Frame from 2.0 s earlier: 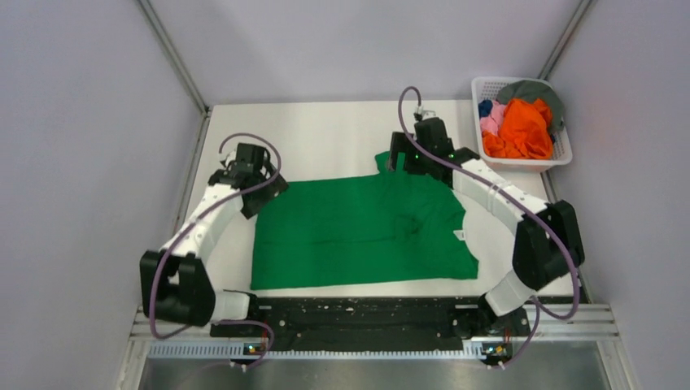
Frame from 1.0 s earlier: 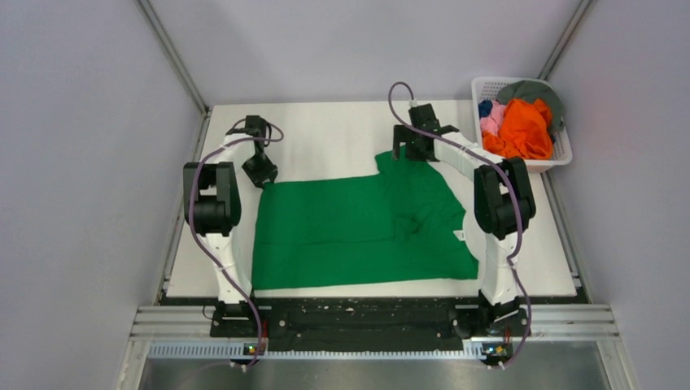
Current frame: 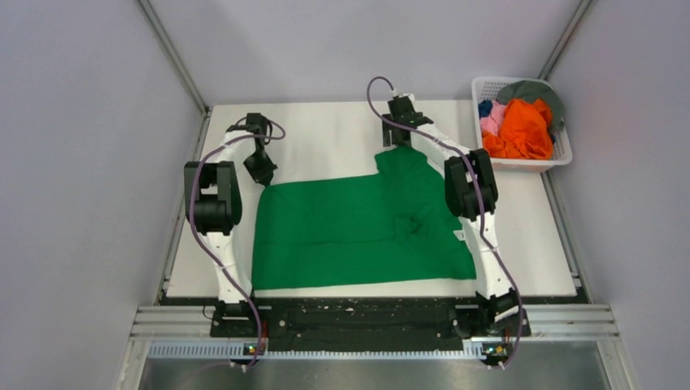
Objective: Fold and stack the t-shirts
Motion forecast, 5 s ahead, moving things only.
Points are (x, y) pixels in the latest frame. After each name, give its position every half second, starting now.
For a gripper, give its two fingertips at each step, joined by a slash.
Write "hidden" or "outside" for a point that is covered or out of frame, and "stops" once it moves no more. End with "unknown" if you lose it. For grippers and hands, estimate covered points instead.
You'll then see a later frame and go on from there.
green t-shirt: (365, 229) (365, 229) (365, 229) (365, 232) (365, 236) (364, 242) stops
robot's left gripper: (267, 186)/(267, 186) (267, 184)/(267, 184) (267, 184)/(267, 184) (269, 188)/(269, 188) (267, 206)/(267, 206) (264, 219)/(264, 219) (261, 226)/(264, 224) (243, 233)/(268, 212) (266, 225)/(290, 207) (273, 228)/(297, 211) (280, 228)/(305, 213)
robot's right gripper: (390, 144)/(412, 142) (395, 147)/(415, 149) (408, 148)/(408, 148) (410, 158)/(410, 158) (419, 178)/(419, 178) (429, 214)/(429, 214) (428, 233)/(431, 233) (412, 252)/(437, 251) (401, 224)/(431, 223) (376, 252)/(399, 243) (381, 253)/(406, 243)

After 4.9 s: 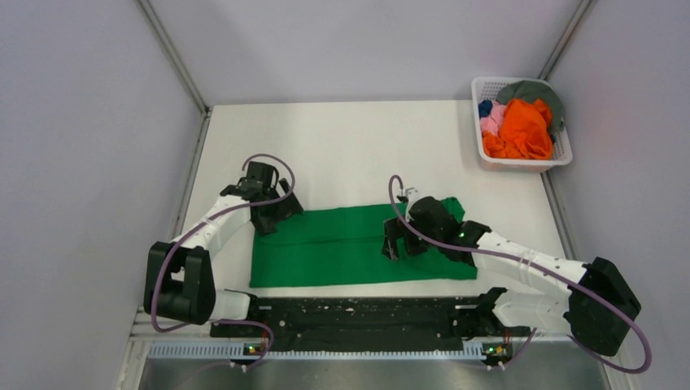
green t-shirt: (364, 245) (364, 245) (364, 245) (364, 243) (362, 225) (366, 203) (368, 191) (368, 190) (368, 190) (368, 190) (368, 203)
robot's left gripper: (277, 229)/(301, 213) (281, 228)/(306, 213) (283, 229)/(308, 214) (296, 224)/(321, 212) (313, 234)/(339, 221) (347, 244)/(372, 229) (362, 234)/(387, 220) (332, 253)/(360, 243) (334, 274)/(343, 271) (339, 273)/(339, 273) (339, 283)/(339, 283)
robot's right gripper: (382, 251)/(408, 241) (374, 264)/(396, 252) (371, 262)/(394, 251) (402, 246)/(429, 249) (404, 197)/(429, 208) (369, 136)/(391, 140) (351, 125)/(371, 128) (397, 144)/(425, 146) (412, 224)/(437, 231) (406, 268)/(421, 269) (407, 283)/(407, 283)

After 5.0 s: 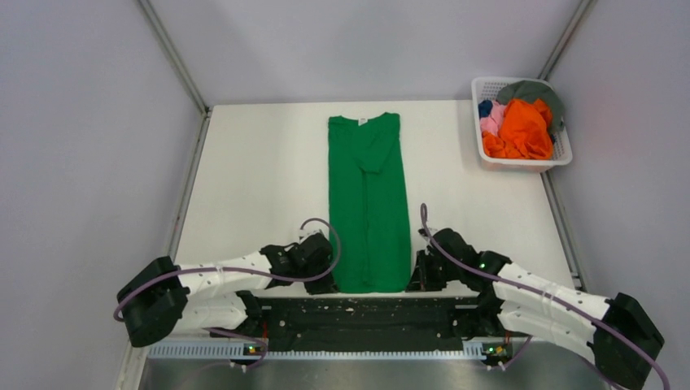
green t-shirt: (368, 204) (368, 199) (368, 182) (367, 175) (367, 171) (367, 171) (367, 171) (368, 171) (368, 195) (369, 191) (369, 184)
robot's left gripper: (338, 290)/(338, 290) (348, 260)/(348, 260) (338, 207)/(338, 207) (334, 181)/(334, 181) (324, 181)/(346, 173) (315, 215)/(340, 204) (332, 224)/(336, 222) (339, 222)/(339, 222) (335, 246)/(335, 246) (333, 224)/(333, 224) (326, 172)/(326, 172)
robot's right gripper: (407, 288)/(407, 288) (399, 261)/(399, 261) (397, 205)/(397, 205) (399, 180)/(399, 180) (392, 167)/(407, 173) (402, 193)/(426, 202) (403, 219)/(415, 224) (407, 224)/(408, 224) (404, 241)/(404, 241) (410, 218)/(410, 218) (410, 172)/(410, 172)

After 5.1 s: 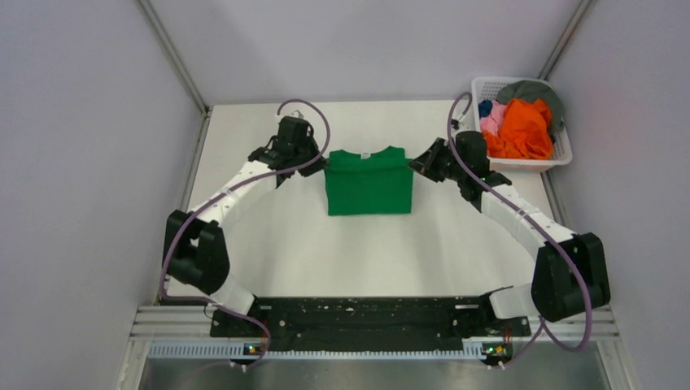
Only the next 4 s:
green t-shirt: (369, 182) (367, 177) (366, 176) (360, 174) (344, 168) (279, 152) (252, 147) stops
robot's left gripper: (327, 164)/(327, 164) (329, 153)/(329, 153) (317, 154)/(339, 141) (326, 175)/(336, 170) (313, 160)/(313, 160) (239, 139)/(239, 139) (213, 138)/(213, 138) (198, 137)/(220, 124) (230, 153)/(255, 138)
robot's right gripper: (409, 164)/(410, 164) (403, 149)/(403, 150) (394, 140)/(415, 151) (409, 171)/(432, 180) (419, 173)/(444, 181) (431, 174)/(458, 182) (434, 175)/(462, 184) stops

